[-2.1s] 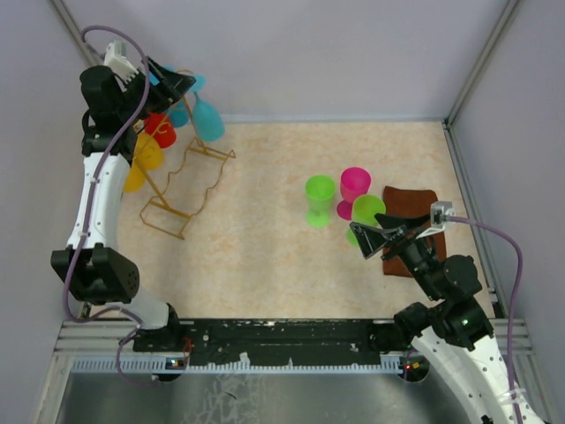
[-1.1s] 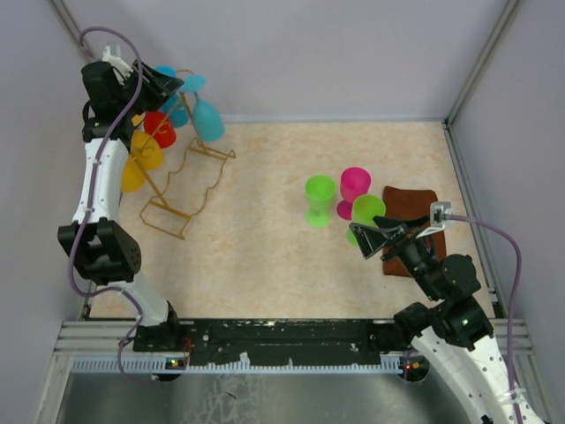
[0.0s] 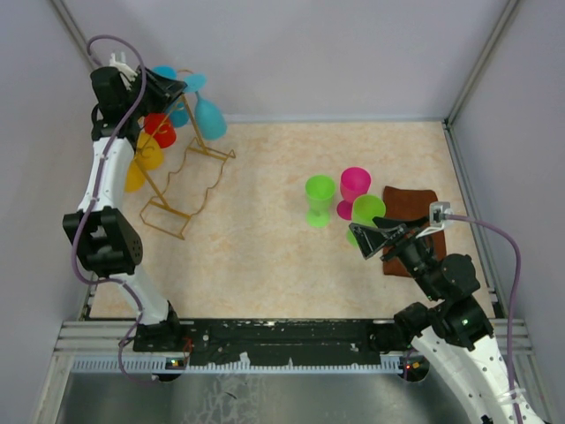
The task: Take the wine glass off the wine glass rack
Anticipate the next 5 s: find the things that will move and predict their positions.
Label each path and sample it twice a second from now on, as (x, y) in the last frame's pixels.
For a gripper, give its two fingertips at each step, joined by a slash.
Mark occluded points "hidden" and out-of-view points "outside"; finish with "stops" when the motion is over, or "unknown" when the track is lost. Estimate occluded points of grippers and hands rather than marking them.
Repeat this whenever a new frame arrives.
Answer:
blue wine glass: (206, 110) (207, 109) (205, 104) (203, 99) (203, 98) (203, 98) (203, 98) (204, 98) (206, 97) stops
robot's left gripper: (178, 90)/(183, 83) (180, 89)/(183, 84) (183, 86)/(183, 84) (185, 84)/(185, 84) (186, 83)/(186, 83) (187, 83)/(187, 83) (188, 83)/(188, 83) (188, 83)/(188, 83) (190, 82)/(190, 82) (192, 81)/(192, 81) (195, 81)/(195, 81)

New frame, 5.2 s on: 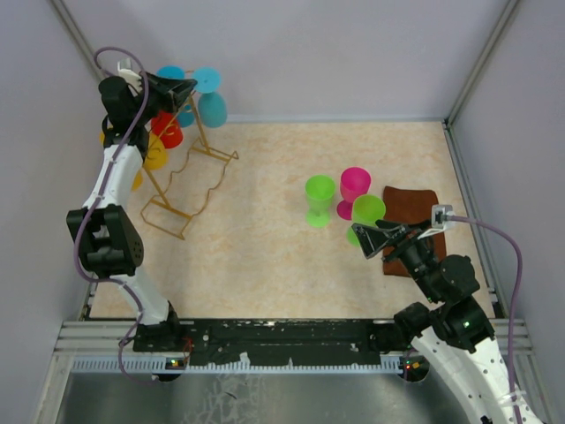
blue wine glass: (210, 97) (214, 98) (218, 100) (221, 101) (221, 101) (218, 97) (217, 93) (218, 93) (220, 95) (224, 95) (227, 98)
gold wire rack: (185, 160) (188, 160) (190, 159) (192, 159) (192, 159) (192, 159) (192, 158) (192, 158) (194, 158) stops
yellow wine glass: (123, 161) (127, 160) (131, 159) (134, 158) (134, 158) (134, 158) (134, 158) (135, 158) (137, 158) stops
yellow wine glass: (147, 141) (150, 140) (153, 139) (155, 139) (155, 139) (154, 138) (154, 138) (155, 138) (158, 138) stops
red wine glass: (162, 120) (166, 120) (171, 119) (174, 118) (174, 118) (173, 118) (173, 117) (174, 117) (176, 117) stops
blue wine glass: (177, 97) (181, 97) (185, 96) (188, 95) (188, 95) (187, 95) (187, 95) (188, 95) (190, 95) stops
robot's left gripper: (195, 81)/(195, 81) (196, 83)/(196, 83) (205, 82)/(205, 82) (208, 84)/(208, 84) (207, 84)/(207, 84) (204, 82)/(204, 82) (205, 80)/(205, 80) (207, 79)/(207, 79) (208, 79)/(208, 79) (213, 80)/(213, 80) (216, 82)/(216, 82)

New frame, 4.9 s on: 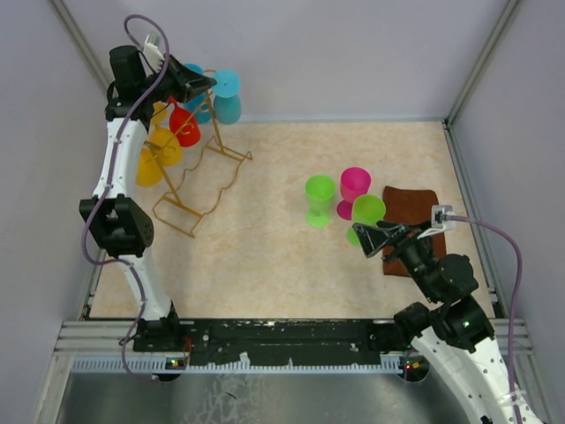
blue wine glass: (227, 97) (230, 103) (236, 104) (251, 115) (270, 164) (282, 204) (292, 217) (291, 224) (292, 225) (293, 226) (293, 235)
robot's left gripper: (215, 82)/(215, 82) (222, 87)/(222, 87) (226, 86)/(226, 86) (244, 101)/(244, 101) (261, 163)/(261, 163) (271, 207)/(271, 207) (281, 219)/(281, 219) (279, 223)/(279, 223) (278, 235)/(279, 238) (285, 242)/(285, 242) (280, 264)/(280, 264)
robot's right gripper: (356, 222)/(378, 220) (356, 222)/(377, 220) (355, 222)/(377, 220) (355, 222)/(377, 220) (339, 219)/(358, 213) (313, 220)/(322, 214) (300, 226)/(303, 223) (300, 223)/(300, 223) (298, 224)/(298, 224) (295, 228)/(295, 228) (307, 216)/(325, 202)

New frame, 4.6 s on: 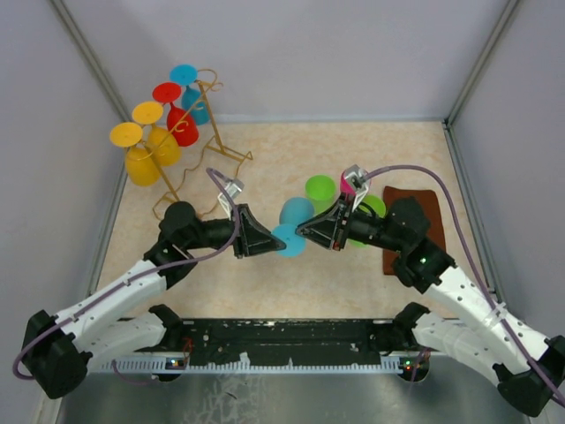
blue wine glass: (293, 226) (292, 238) (291, 251) (290, 258) (292, 261) (306, 245) (321, 237) (329, 229) (333, 225) stops
robot's left gripper: (286, 245)/(286, 245) (277, 270)/(277, 270) (270, 286)/(270, 286) (267, 292)/(267, 292) (263, 297)/(263, 297) (268, 258)/(268, 288) (253, 235)/(267, 263) (231, 227)/(256, 239) (217, 229)/(246, 234) (200, 221)/(227, 220) (189, 220)/(217, 218)
robot's right gripper: (296, 229)/(297, 226) (316, 207)/(339, 198) (299, 217)/(313, 212) (296, 237)/(298, 230) (303, 246)/(303, 246) (309, 235)/(309, 235) (318, 235)/(319, 234) (323, 226)/(324, 226) (321, 222)/(321, 222) (319, 225)/(327, 221) (314, 221)/(338, 209)

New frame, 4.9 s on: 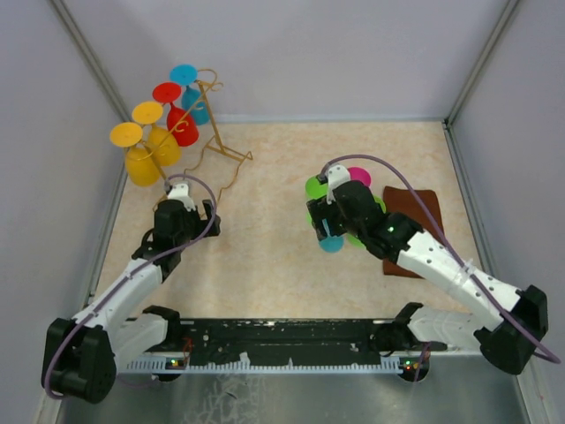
gold wire rack: (197, 156) (197, 156) (200, 156) (207, 156) (211, 155) (216, 155) (225, 155) (231, 156) stops
yellow wine glass: (138, 157) (138, 157) (142, 159) (151, 161) (155, 162) (163, 163) (179, 168) (190, 170) stops
yellow wine glass: (159, 136) (159, 136) (162, 137) (169, 139) (172, 139) (177, 140) (187, 142) (194, 144) stops
red wine glass: (177, 117) (177, 117) (180, 117) (183, 118) (185, 118) (189, 118) (195, 120) (200, 121) stops
blue wine glass: (192, 95) (192, 95) (192, 95) (194, 97) (195, 97) (196, 96) (198, 97) (202, 100) stops
robot's left gripper: (190, 220)/(217, 218) (190, 221)/(218, 219) (205, 218)/(230, 220) (219, 220)/(242, 224) (221, 217)/(245, 223) (228, 215)/(251, 219) (248, 221)/(270, 227) (255, 223)/(278, 231) (264, 232)/(286, 246) (262, 201)/(276, 230) (203, 140)/(231, 148)
robot's right gripper: (313, 223)/(336, 211) (322, 216)/(349, 204) (323, 221)/(350, 210) (323, 221)/(350, 211) (322, 226)/(349, 216) (322, 227)/(349, 216) (327, 227)/(355, 217) (329, 227)/(357, 219) (330, 226)/(359, 218) (330, 221)/(359, 214) (330, 212)/(359, 205)

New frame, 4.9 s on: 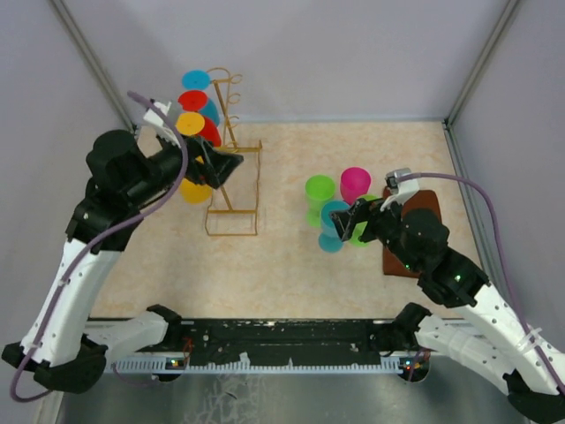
yellow wine glass: (192, 170) (192, 170) (192, 170) (192, 170) (192, 170) (190, 169) (186, 165) (184, 164) (174, 167) (158, 175) (142, 182)
robot's left gripper: (213, 143)/(241, 155) (153, 153)/(177, 141) (163, 158)/(177, 148) (166, 154)/(173, 148) (168, 151)/(172, 148) (170, 149)/(171, 148) (172, 147)/(172, 147) (170, 145)/(170, 145) (164, 143)/(164, 143) (157, 141)/(157, 141) (134, 159)/(134, 159)
robot's right gripper: (330, 211)/(359, 204) (328, 213)/(356, 206) (323, 216)/(352, 208) (321, 221)/(350, 212) (324, 220)/(352, 210) stops

